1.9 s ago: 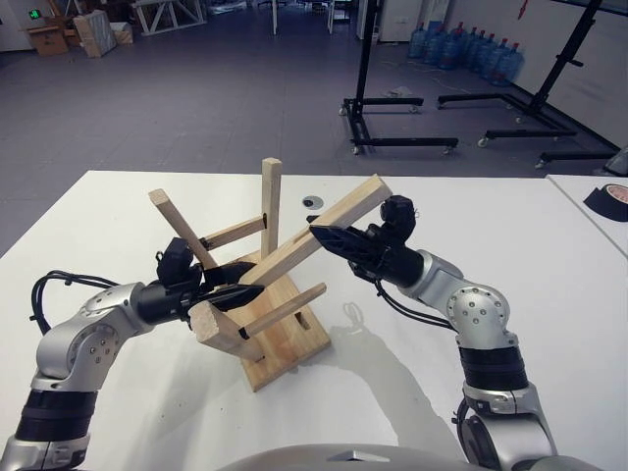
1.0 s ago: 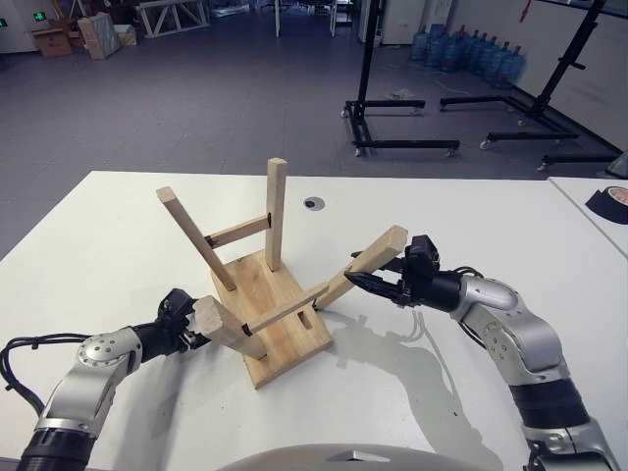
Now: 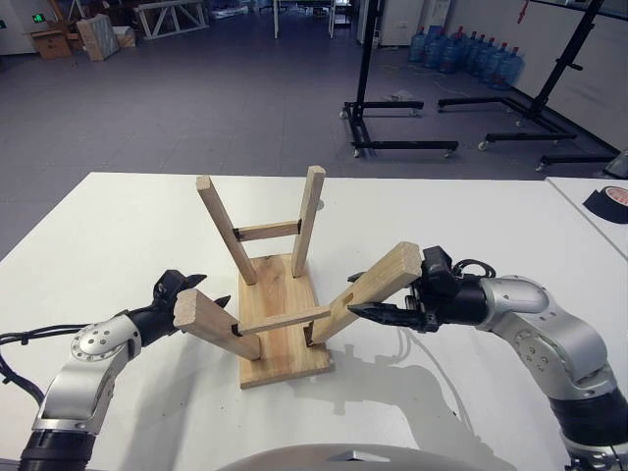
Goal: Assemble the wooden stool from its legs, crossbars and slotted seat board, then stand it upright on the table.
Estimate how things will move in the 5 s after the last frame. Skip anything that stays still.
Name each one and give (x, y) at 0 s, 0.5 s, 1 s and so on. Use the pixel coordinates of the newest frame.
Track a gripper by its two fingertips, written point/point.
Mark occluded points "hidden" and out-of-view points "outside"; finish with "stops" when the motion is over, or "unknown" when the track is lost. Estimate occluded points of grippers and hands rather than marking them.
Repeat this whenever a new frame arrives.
wooden stool leg: (360, 296) (357, 299) (360, 300) (355, 303) (349, 309) (345, 312) (345, 314) (345, 315) (345, 313) (342, 312) (338, 308)
left gripper: (207, 276)/(232, 296) (228, 276)/(247, 302) (232, 275)/(249, 304) (234, 277)/(252, 305) (234, 276)/(253, 304) (235, 274)/(253, 303) (236, 274)/(254, 302) stops
right gripper: (347, 279)/(346, 307) (342, 284)/(343, 312) (344, 286)/(346, 316) (339, 290)/(344, 320) (331, 295)/(336, 326) (326, 298)/(331, 330) (326, 298)/(331, 332) (327, 299)/(332, 334) (326, 300)/(331, 333) (323, 299)/(328, 332) (324, 300)/(324, 336)

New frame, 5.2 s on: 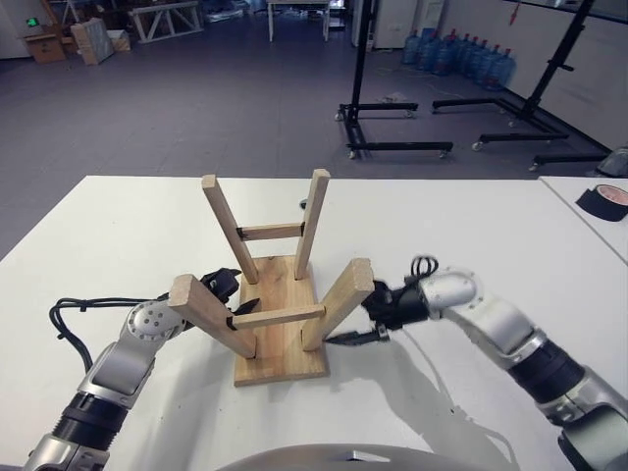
wooden stool: (273, 290) (274, 288) (276, 285) (281, 283) (303, 268) (304, 267) (303, 268) (304, 267) (303, 264) (300, 262) (297, 259)
wooden stool leg: (337, 306) (337, 301) (337, 296) (341, 290) (377, 262) (378, 261) (376, 260) (377, 258) (375, 254) (371, 250) (366, 245)
left gripper: (241, 271)/(260, 299) (238, 291)/(253, 324) (234, 311)/(246, 349) (234, 323)/(245, 364) (271, 309)/(284, 344) (266, 299)/(281, 333) (267, 289)/(283, 322) (272, 284)/(289, 324) (284, 271)/(303, 315) (299, 252)/(321, 295) (314, 234)/(339, 275)
right gripper: (327, 301)/(323, 340) (331, 312)/(323, 349) (334, 322)/(324, 357) (339, 330)/(326, 362) (379, 312)/(369, 343) (364, 200)/(339, 246) (338, 211)/(321, 245) (336, 212)/(321, 244) (337, 209)/(321, 243) (335, 207)/(319, 242) (334, 204)/(318, 240)

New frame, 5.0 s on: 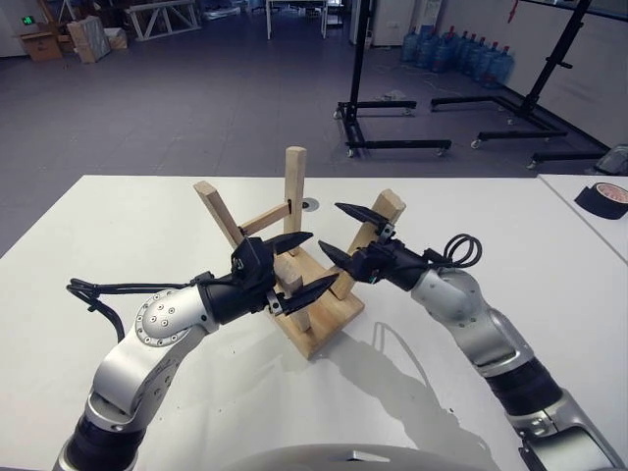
wooden stool: (297, 259) (297, 256) (295, 256) (293, 259) (295, 257) (299, 252) (299, 251) (299, 252) (299, 252) (305, 250) (315, 246)
wooden stool leg: (366, 245) (365, 244) (361, 246) (358, 249) (358, 247) (364, 243) (366, 243) (365, 243) (365, 243) (369, 238) (373, 225)
left gripper: (314, 234)/(339, 275) (304, 241)/(329, 280) (302, 241)/(327, 280) (303, 237)/(327, 277) (307, 234)/(329, 275) (307, 235)/(330, 274) (293, 234)/(316, 278) (290, 226)/(313, 266) (311, 221)/(332, 246) (334, 220)/(354, 243) (352, 212)/(372, 236)
right gripper: (334, 204)/(318, 240) (381, 135)/(344, 167) (366, 176)/(332, 196) (356, 183)/(326, 204) (344, 219)/(318, 239) (349, 215)/(325, 235) (379, 224)/(356, 249) (341, 310)/(330, 350) (325, 289)/(306, 322) (319, 289)/(299, 317) (332, 268)/(309, 288)

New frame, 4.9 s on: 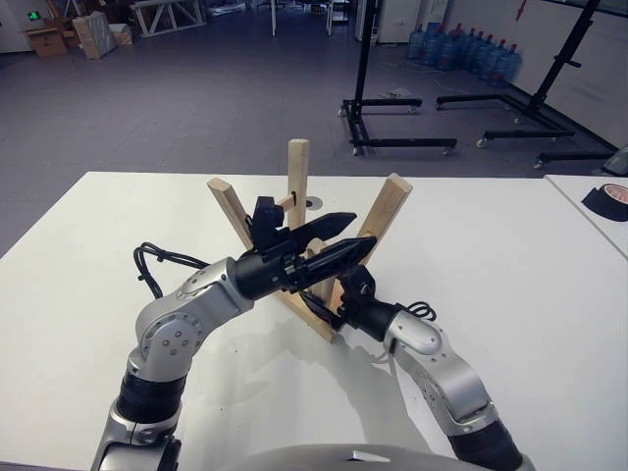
wooden stool: (311, 246) (329, 242) (336, 242) (332, 242) (326, 242) (343, 312) (336, 306) (340, 305) (341, 303) stops
wooden stool leg: (373, 231) (374, 201) (374, 196) (375, 198) (383, 204) (380, 278) (364, 293) (368, 294) stops
left gripper: (357, 215)/(377, 238) (332, 201)/(351, 226) (314, 210)/(327, 243) (305, 213)/(318, 246) (307, 216)/(320, 249) (289, 165)/(315, 229) (302, 187)/(330, 246) (280, 254)/(301, 307) (260, 325)/(271, 378) (267, 340)/(278, 390) (274, 334)/(286, 382)
right gripper: (322, 271)/(299, 291) (373, 257)/(345, 275) (382, 263)/(357, 284) (375, 269)/(361, 287) (365, 277)/(356, 287) (407, 323)/(402, 339) (394, 296)/(389, 311) (421, 283)/(420, 302) (445, 289)/(442, 323) (412, 309)/(404, 357) (405, 314)/(396, 357)

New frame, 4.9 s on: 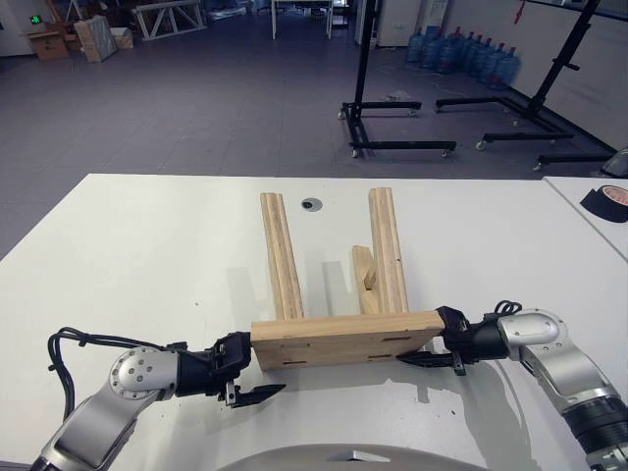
wooden stool: (339, 300) (342, 295) (342, 295) (345, 280) (344, 256) (334, 247) (326, 232) (321, 220) stops
wooden stool leg: (369, 294) (372, 294) (372, 294) (376, 286) (379, 278) (378, 288) (378, 283) (375, 267) (370, 268) (367, 271) (365, 270)
left gripper: (275, 337)/(286, 386) (272, 325)/(282, 368) (274, 330)/(282, 359) (269, 307)/(276, 326) (249, 261)/(256, 262) (234, 243)/(237, 229) (238, 225)/(239, 209) (245, 211)/(248, 187) (240, 217)/(251, 182) (202, 192)/(232, 165) (144, 143)/(200, 138)
right gripper: (405, 314)/(395, 357) (405, 314)/(396, 356) (405, 323)/(398, 355) (410, 323)/(402, 346) (416, 314)/(412, 321) (416, 299)/(415, 289) (407, 243)/(407, 227) (394, 208)/(395, 186) (392, 213)/(386, 181) (417, 190)/(395, 163) (456, 144)/(415, 133)

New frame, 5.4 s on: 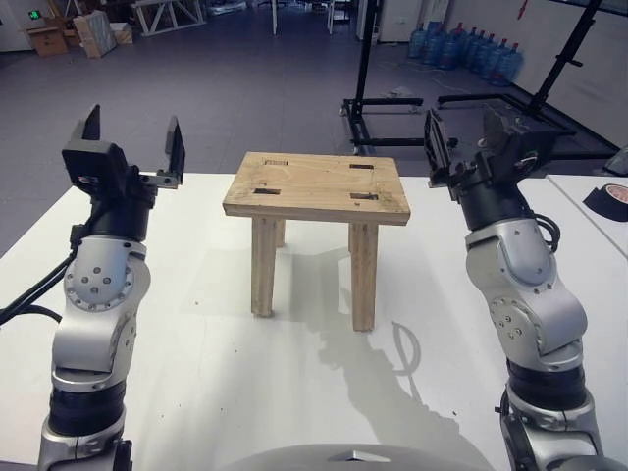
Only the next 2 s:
left gripper: (98, 104)/(175, 116) (147, 169)/(204, 180) (180, 184)/(230, 197) (183, 187)/(233, 199) (185, 188)/(235, 200)
right gripper: (488, 107)/(431, 109) (466, 179)/(419, 181) (463, 190)/(418, 195) (468, 194)/(423, 199) (471, 197)/(427, 202)

